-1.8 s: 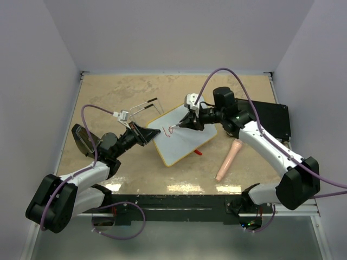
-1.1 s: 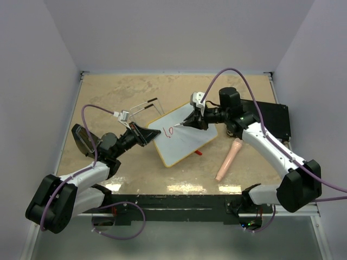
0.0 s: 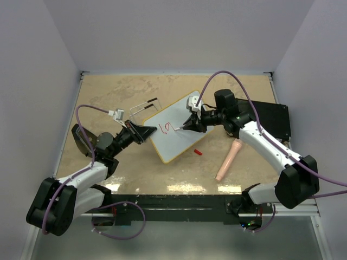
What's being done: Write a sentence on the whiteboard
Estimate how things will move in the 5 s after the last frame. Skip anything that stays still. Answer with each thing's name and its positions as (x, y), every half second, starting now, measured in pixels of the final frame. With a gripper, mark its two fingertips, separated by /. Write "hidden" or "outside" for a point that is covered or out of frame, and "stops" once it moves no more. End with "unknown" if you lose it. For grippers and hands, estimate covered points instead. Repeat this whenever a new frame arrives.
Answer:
yellow-framed whiteboard: (179, 127) (181, 129) (181, 130) (181, 130) (180, 128) (179, 129) (179, 132) (178, 130) (176, 129) (178, 133) (178, 134)
red-ink marker: (185, 126) (184, 124) (184, 121) (185, 122) (184, 122) (186, 119) (185, 121) (184, 124) (185, 125) (191, 121) (197, 120)
robot's right gripper: (183, 127)/(184, 125) (183, 125)/(184, 123) (184, 122)/(184, 120) (184, 123)/(184, 121) (185, 122)/(185, 120) (185, 120)/(185, 118) (183, 121)/(184, 119) (182, 125)/(183, 123) (186, 123)/(186, 121) (191, 122)/(191, 120) (197, 121)/(197, 119)

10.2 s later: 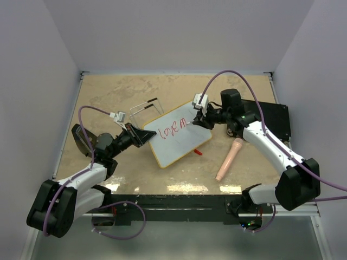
robot's right gripper: (193, 122)/(194, 120) (200, 116)/(200, 114) (200, 120)/(201, 118) (200, 117)/(201, 116) (199, 118)/(199, 116) (195, 121)/(196, 119) (197, 123)/(197, 121) (197, 120)/(198, 118) (197, 118)/(198, 116) (198, 121)/(199, 119) (198, 121)/(199, 119)

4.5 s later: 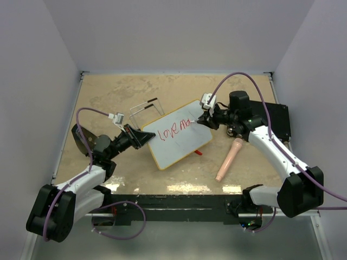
robot's right gripper: (198, 121)/(199, 119) (198, 121)/(199, 119) (201, 118)/(202, 117) (203, 118)/(203, 117) (203, 119)/(203, 117) (203, 115)/(203, 113) (202, 119)/(203, 117) (201, 123)/(202, 121) (201, 116)/(202, 115) (201, 119)/(202, 117) (201, 119)/(202, 118)

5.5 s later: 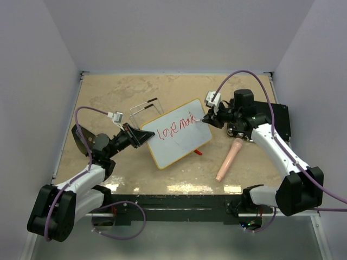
red-ink marker: (205, 119) (208, 116) (208, 117) (209, 117) (209, 117) (208, 118) (208, 117) (208, 114) (207, 116) (209, 117) (212, 113)
robot's right gripper: (203, 119)/(204, 118) (206, 117)/(207, 115) (206, 117)/(207, 116) (207, 117)/(207, 116) (209, 118)/(209, 116) (209, 118)/(209, 116) (206, 118)/(207, 117) (208, 113)/(209, 112) (205, 117)/(205, 115) (206, 118)/(207, 117) (211, 110)/(212, 109)

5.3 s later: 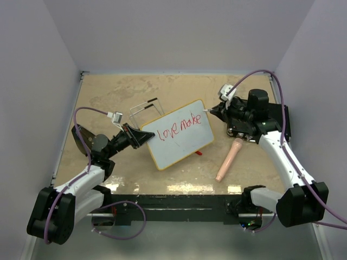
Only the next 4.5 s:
yellow-framed whiteboard: (177, 134) (177, 134) (177, 134) (177, 134) (176, 131) (178, 119) (184, 117) (187, 116) (185, 117) (185, 118)
red-ink marker: (213, 110) (213, 112) (210, 115) (212, 115) (209, 116) (206, 119) (205, 121) stops
robot's left gripper: (154, 133)/(154, 133) (154, 133)/(154, 133) (154, 133)/(154, 133) (153, 132)/(153, 132) (153, 131)/(153, 131) (156, 119)/(156, 120) (164, 117)/(164, 117) (165, 116)/(166, 116) (163, 120)/(164, 120) (164, 120)/(164, 120)
robot's right gripper: (211, 110)/(212, 109) (210, 112)/(211, 110) (209, 115)/(209, 113) (210, 115)/(211, 114) (208, 114)/(208, 113) (206, 120)/(206, 118) (205, 122)/(205, 120) stops

